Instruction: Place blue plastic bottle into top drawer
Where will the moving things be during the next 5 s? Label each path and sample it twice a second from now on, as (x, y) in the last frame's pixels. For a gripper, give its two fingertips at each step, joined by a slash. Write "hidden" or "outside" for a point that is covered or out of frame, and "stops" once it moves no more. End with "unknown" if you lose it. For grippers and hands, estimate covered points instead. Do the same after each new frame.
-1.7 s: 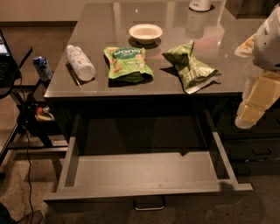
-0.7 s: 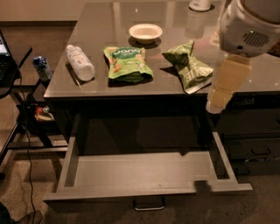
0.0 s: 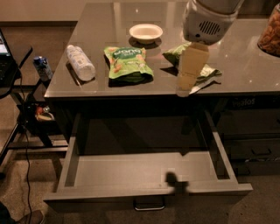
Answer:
robot gripper: (182, 94)/(184, 37) (169, 93)/(173, 37) (153, 86)/(159, 35) (135, 78)/(142, 32) (111, 69)/(120, 27) (103, 72)/(113, 30) (94, 73)/(104, 32) (88, 72)/(97, 33) (83, 72)/(95, 35) (76, 70)/(94, 37) (71, 67)/(94, 39)

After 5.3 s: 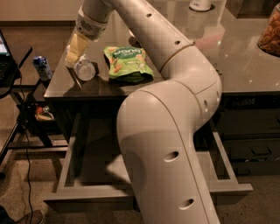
clear plastic bottle with blue-white label: (81, 63) (81, 63) (81, 63) (81, 63) (83, 61) (84, 58) (82, 57) (81, 57) (80, 54) stops
robot gripper: (69, 65)/(94, 39) (66, 64)/(93, 41) (68, 65)/(96, 44) (70, 68)/(100, 48) (73, 68)/(96, 51) (76, 68)/(90, 53) (80, 66)/(88, 54) (80, 66)/(87, 54) (80, 64)/(87, 52) (80, 63)/(87, 50) (83, 65)/(90, 52)

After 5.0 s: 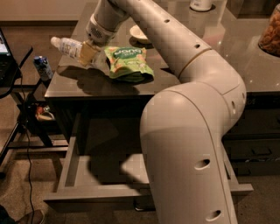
clear plastic bottle with blue-white label: (79, 53) (80, 55) (85, 53) (87, 68) (90, 72) (97, 93) (99, 100) (107, 116) (117, 133) (119, 139) (123, 143)
robot gripper: (83, 65)/(90, 52) (83, 66)/(90, 53) (86, 66)/(94, 53) (87, 82)/(95, 67) (89, 87)/(98, 71) (94, 109)/(104, 92) (95, 116)/(106, 98) (102, 133)/(113, 115) (111, 150)/(123, 133) (113, 156)/(126, 138) (117, 159)/(129, 142)

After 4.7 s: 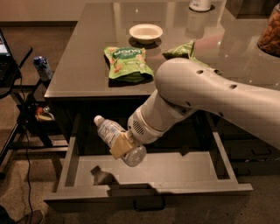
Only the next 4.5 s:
clear plastic bottle with blue-white label: (120, 141) (124, 144) (128, 147) (132, 150) (133, 152) (133, 155) (134, 156) (134, 157) (133, 158) (132, 159)
robot gripper: (114, 157)/(126, 140) (118, 160)/(130, 143) (122, 162)/(133, 146) (126, 164)/(136, 149) (127, 165)/(138, 151) (128, 167)/(138, 153) (128, 168)/(138, 154) (128, 169)/(139, 155) (127, 170)/(140, 154) (125, 170)/(141, 153)

